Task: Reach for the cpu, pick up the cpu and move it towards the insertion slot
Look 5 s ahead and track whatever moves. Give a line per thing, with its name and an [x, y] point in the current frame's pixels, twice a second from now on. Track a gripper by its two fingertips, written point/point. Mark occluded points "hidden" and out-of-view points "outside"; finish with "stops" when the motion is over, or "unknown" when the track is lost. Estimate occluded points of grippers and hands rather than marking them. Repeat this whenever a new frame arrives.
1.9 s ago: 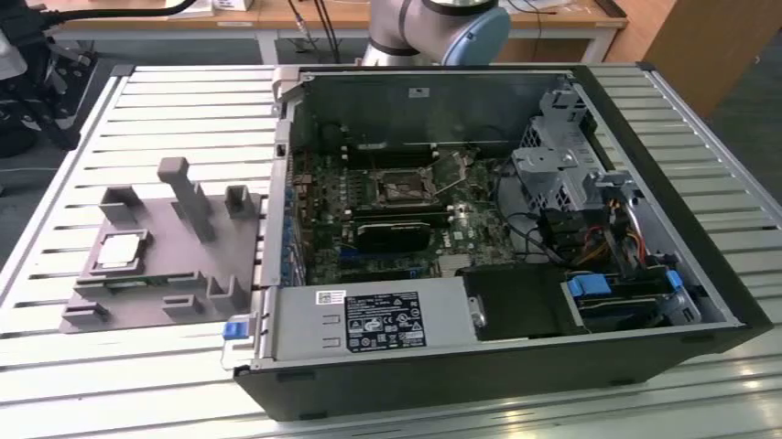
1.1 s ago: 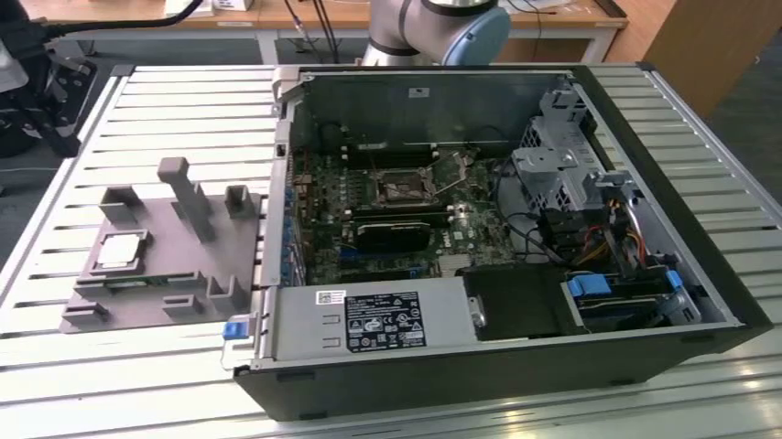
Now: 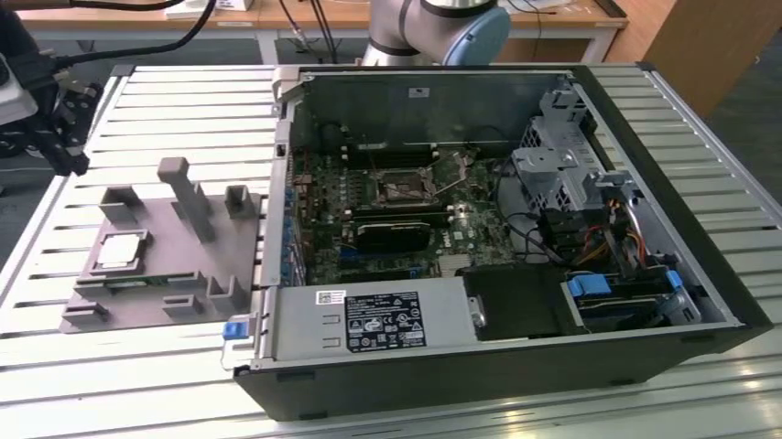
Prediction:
black two-finger gripper: [6, 178]/[82, 173] [18, 183]/[92, 178] [29, 188]/[103, 183] [41, 193]/[113, 187] [48, 198]/[119, 192] [49, 204]/[119, 198] [49, 208]/[119, 202] [51, 212]/[119, 207] [53, 216]/[121, 212] [56, 221]/[125, 216] [61, 225]/[128, 221]

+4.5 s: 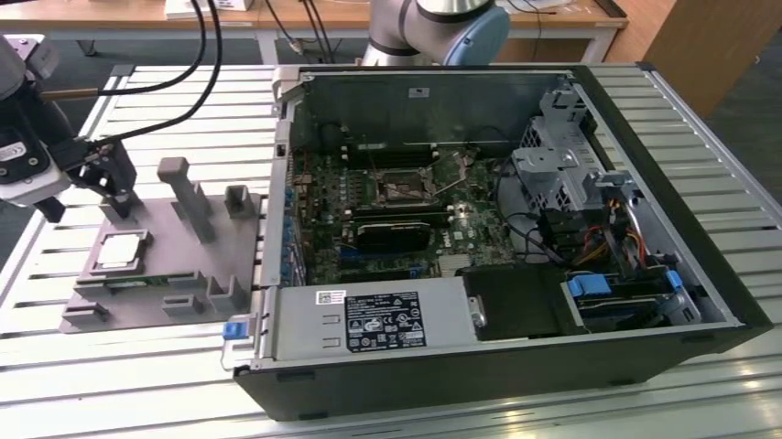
black two-finger gripper: [56, 221]/[125, 216] [61, 225]/[128, 221] [65, 230]/[131, 225] [70, 234]/[134, 229] [74, 238]/[137, 233] [77, 242]/[140, 237] [79, 245]/[141, 240] [81, 247]/[142, 244] [83, 249]/[143, 247] stops

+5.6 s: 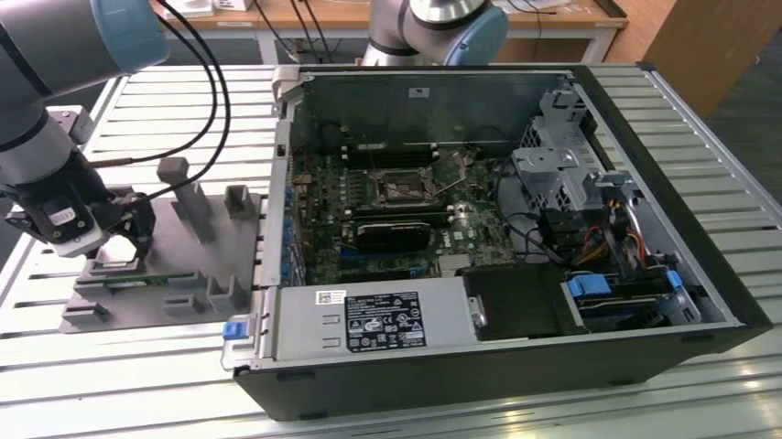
silver square CPU: [119, 250] [119, 250] [119, 250] [118, 249] [116, 246] [115, 246] [114, 244] [111, 240] [108, 237] [103, 232] [98, 228]
black two-finger gripper: [90, 256]/[143, 254] [93, 256]/[142, 254] [96, 256]/[140, 254] [97, 255]/[139, 253] [94, 252]/[137, 249] [93, 252]/[136, 248] [92, 250]/[134, 246] [89, 247]/[132, 243] [86, 244]/[129, 240] [81, 240]/[125, 236] [76, 235]/[121, 232]

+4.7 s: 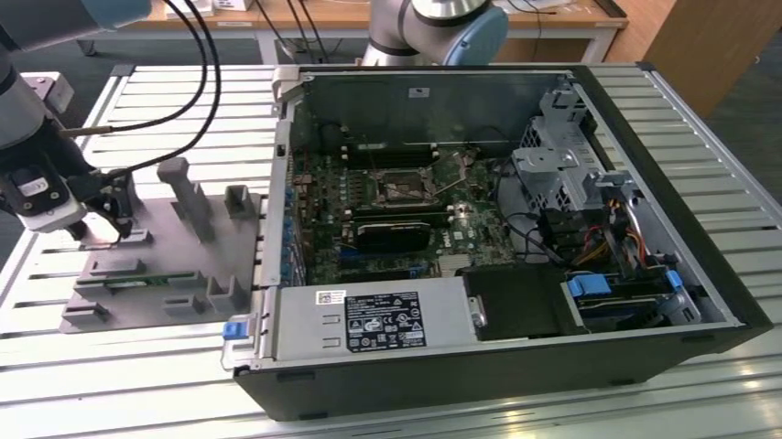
silver square CPU: [101, 230] [96, 226] [91, 222] [87, 217] [82, 212] [77, 206] [72, 200] [67, 192] [61, 184] [53, 173] [46, 161]
black two-finger gripper: [79, 238]/[123, 234] [74, 233]/[119, 230] [69, 228]/[115, 225] [65, 223]/[111, 219] [60, 217]/[107, 214] [54, 211]/[103, 209] [49, 205]/[98, 202] [43, 197]/[93, 194] [36, 189]/[88, 185] [28, 177]/[81, 174] [20, 165]/[74, 162]

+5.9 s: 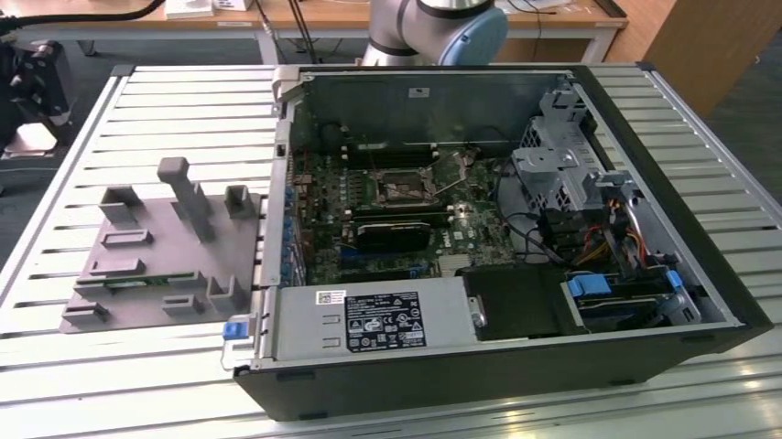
silver square CPU: [32, 140] [35, 132] [37, 123] [40, 115] [62, 114] [79, 113] [96, 113] [111, 113] [127, 112] [145, 112] [163, 111]
black two-finger gripper: [5, 144]/[62, 141] [8, 135]/[65, 133] [11, 126]/[68, 124] [13, 117]/[71, 116] [36, 116]/[92, 117] [54, 116]/[109, 117] [72, 116]/[126, 117] [87, 116]/[140, 116] [102, 116]/[155, 116] [120, 116]/[172, 116] [138, 116]/[190, 116]

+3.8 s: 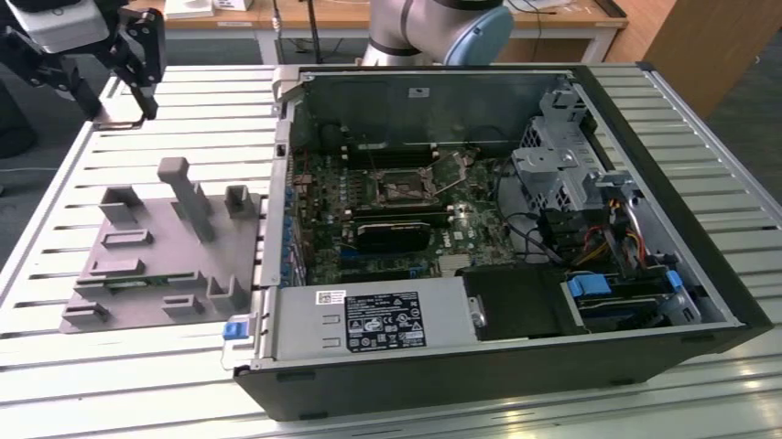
silver square CPU: [120, 112] [138, 112] [156, 111] [174, 111] [193, 110] [212, 110] [230, 109] [246, 109] [260, 109] [279, 108] [295, 107]
black two-finger gripper: [95, 116]/[148, 116] [113, 116]/[165, 116] [131, 116]/[183, 116] [149, 116]/[201, 116] [169, 116]/[220, 115] [189, 116]/[239, 115] [207, 115]/[257, 114] [222, 115]/[272, 113] [237, 115]/[286, 113] [255, 114]/[304, 113] [271, 113]/[320, 112]

